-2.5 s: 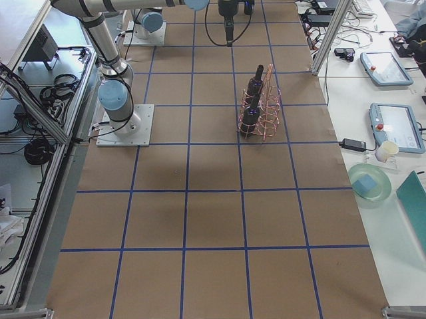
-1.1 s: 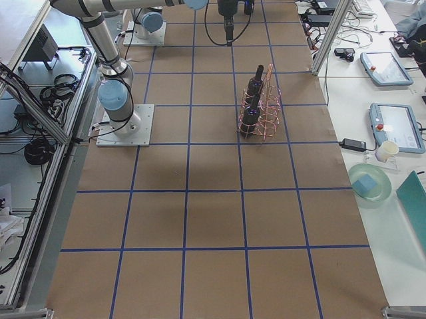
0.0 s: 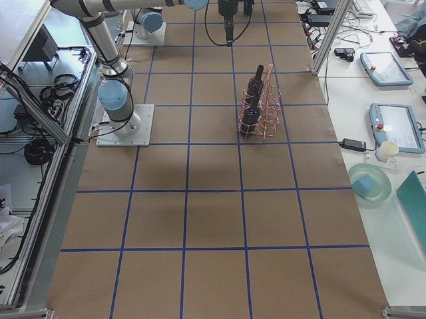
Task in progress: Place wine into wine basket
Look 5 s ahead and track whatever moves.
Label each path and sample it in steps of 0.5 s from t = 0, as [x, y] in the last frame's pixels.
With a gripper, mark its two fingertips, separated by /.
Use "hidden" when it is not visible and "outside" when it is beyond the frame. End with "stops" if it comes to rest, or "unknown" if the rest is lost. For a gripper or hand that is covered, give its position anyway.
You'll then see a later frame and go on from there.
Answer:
dark wine bottle: [248, 7] [249, 6] [242, 17] [234, 28] [228, 33] [221, 39] [219, 41] stops
robot's left gripper: outside outside outside [233, 10]/[235, 13] [224, 21]/[225, 24] [222, 22]/[223, 25] [221, 24]/[222, 27] [221, 20]/[224, 26] [229, 1]/[234, 9] outside outside

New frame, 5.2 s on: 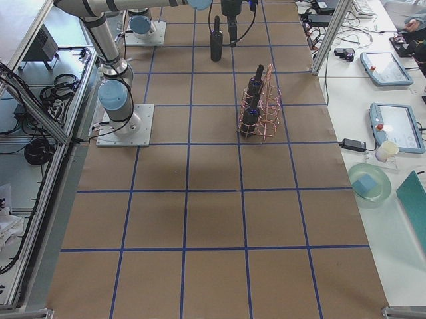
dark wine bottle: [216, 43] [216, 43] [216, 43] [216, 43] [216, 43] [216, 43] [216, 42] [216, 41] [217, 41] [223, 56] [228, 71]
robot's right gripper: [232, 35]/[233, 48] [238, 23]/[238, 35] [227, 7]/[224, 18] [216, 7]/[215, 17] [214, 13]/[214, 22] [213, 19]/[214, 27] [215, 20]/[215, 26] [215, 22]/[215, 25] [217, 19]/[217, 23] [224, 31]/[225, 35] [230, 52]/[232, 56]

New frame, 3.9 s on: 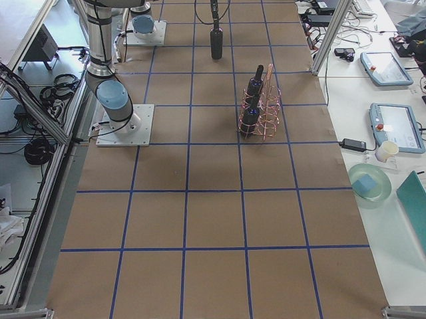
dark wine bottle: [216, 40] [222, 55] [228, 70] [234, 81] [243, 78] [254, 80] [255, 86] [252, 93] [251, 96] stops
robot's right gripper: [217, 19]/[217, 23] [224, 29]/[224, 33] [229, 50]/[231, 54] [234, 65]/[237, 70] [242, 55]/[246, 60] [257, 58]/[260, 63] [256, 65]/[259, 70] [253, 69]/[257, 74] [251, 68]/[259, 79] [248, 49]/[255, 64] [237, 23]/[239, 37]

